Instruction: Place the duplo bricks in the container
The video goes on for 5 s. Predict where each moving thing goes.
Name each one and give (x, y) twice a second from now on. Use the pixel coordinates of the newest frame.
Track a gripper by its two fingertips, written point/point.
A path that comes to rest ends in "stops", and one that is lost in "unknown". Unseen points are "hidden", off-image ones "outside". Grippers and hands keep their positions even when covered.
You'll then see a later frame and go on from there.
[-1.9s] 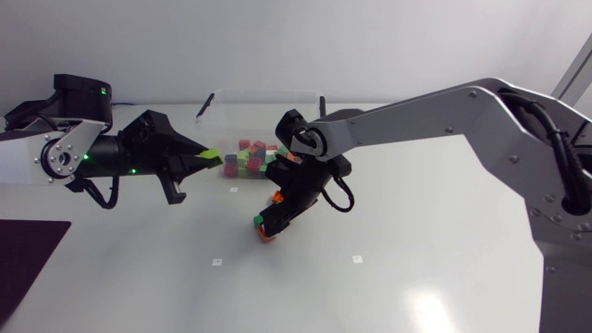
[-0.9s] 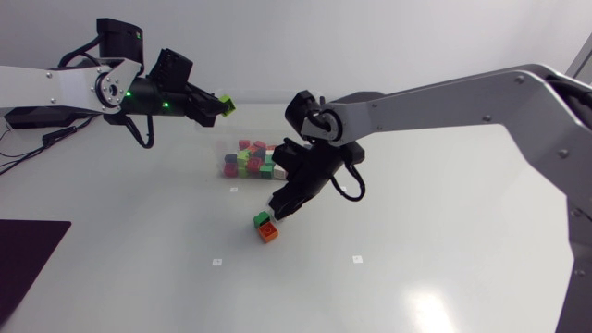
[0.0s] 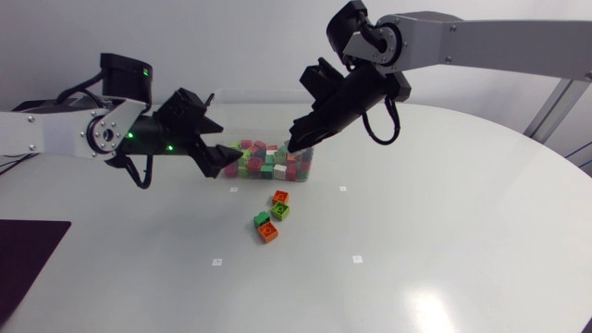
white duplo brick: (292, 147) (290, 118) (288, 117) (293, 158) (293, 158) hidden (293, 158) (293, 158) (293, 158) hidden hidden
green duplo brick: (262, 220) (262, 220) (262, 220) (260, 217) (252, 211) (252, 211) (252, 211) (250, 212) (238, 207) (223, 172) (207, 141)
robot's left gripper: (224, 133)/(244, 160) (246, 178)/(261, 209) (252, 187)/(266, 218) (254, 194)/(267, 225) (245, 193)/(259, 223) (243, 198)/(250, 231) (251, 193)/(250, 226) (253, 210)/(250, 226) (236, 210)/(235, 217) (221, 178)/(223, 186) (203, 142)/(208, 149)
robot's right gripper: (289, 154)/(299, 149) (286, 118)/(296, 115) (283, 105)/(293, 103) (275, 114)/(301, 107) (280, 129)/(308, 120) (288, 178)/(313, 161) (291, 203)/(314, 182) (286, 232)/(307, 206) (268, 254)/(292, 228) (256, 253)/(283, 230) (258, 248)/(281, 229)

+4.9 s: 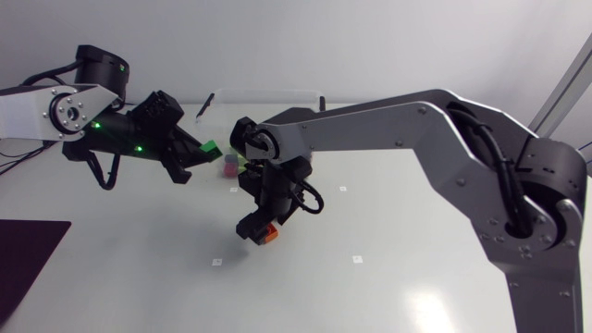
green duplo brick: (210, 150) (193, 105) (196, 90) (228, 128) (245, 151) (248, 155) (248, 155) (248, 155) hidden hidden hidden
orange duplo brick: (267, 232) (265, 235) (274, 228) (296, 193) (303, 150) (293, 136) (276, 146) (262, 155) (258, 157) (254, 160) (253, 161)
robot's left gripper: (208, 156)/(213, 163) (191, 112)/(198, 117) (195, 97)/(202, 101) (223, 102)/(231, 107) (216, 105)/(240, 120) (209, 126)/(233, 150) (206, 139)/(230, 166) (189, 127)/(218, 153) (167, 130)/(200, 153) (151, 138)/(189, 161) (144, 158)/(184, 179)
robot's right gripper: (258, 248)/(283, 227) (262, 248)/(275, 236) (273, 240)/(283, 231) (300, 201)/(310, 194) (306, 164)/(317, 159) (295, 133)/(306, 129) (284, 111)/(295, 107) (279, 118)/(306, 108) (275, 143)/(305, 124) (277, 198)/(301, 175) (278, 229)/(298, 206)

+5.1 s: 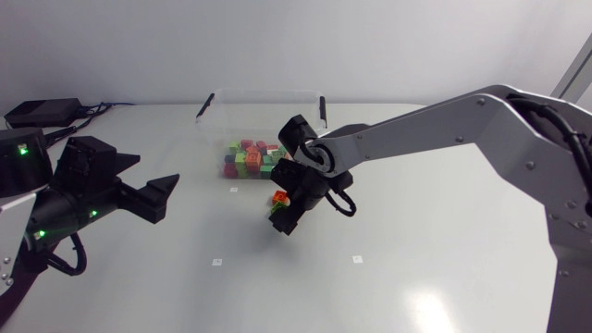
lime green duplo brick: (280, 211) hidden hidden hidden hidden (288, 121) (278, 113) (276, 113) (275, 139) (275, 159) (275, 159)
robot's left gripper: (143, 161)/(183, 182) (128, 172)/(170, 190) (115, 176)/(159, 194) (103, 185)/(148, 198) (86, 187)/(131, 198) (73, 186)/(120, 196) (60, 187)/(111, 192) (59, 189)/(114, 194) (71, 199)/(123, 204) stops
robot's right gripper: (278, 232)/(299, 209) (273, 228)/(291, 208) (278, 223)/(287, 213) (281, 221)/(288, 212) (279, 191)/(288, 180) (289, 136)/(299, 128) (278, 125)/(288, 118) (278, 119)/(290, 112) (272, 119)/(300, 101) (275, 170)/(300, 143) (279, 207)/(297, 181)

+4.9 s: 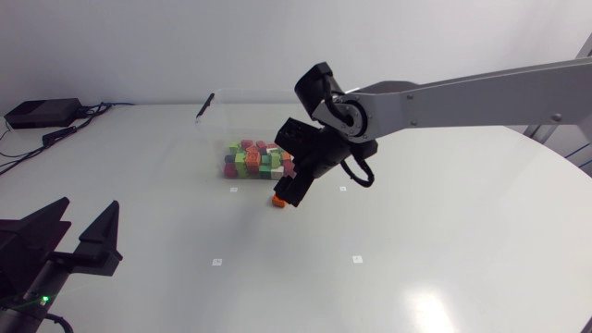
orange duplo brick: (280, 198) (280, 198) (280, 198) hidden hidden hidden (275, 118) (274, 127) (273, 136) (273, 142) (273, 142)
robot's right gripper: (277, 202)/(297, 175) (275, 211)/(291, 186) (277, 210)/(291, 187) (278, 212)/(289, 192) (284, 218)/(288, 208) (280, 178)/(286, 167) (276, 120)/(286, 112) (272, 98)/(282, 93) (268, 104)/(297, 88) (345, 59)/(387, 45) (451, 69)/(506, 55)

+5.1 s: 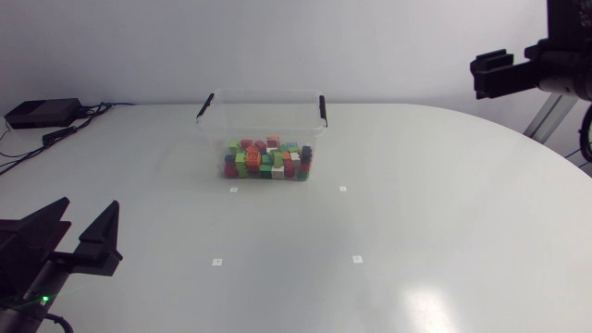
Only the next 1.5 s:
robot's right gripper: (463, 74)/(521, 59) (522, 116)/outside (508, 180)/(576, 170) (478, 197)/(537, 193)

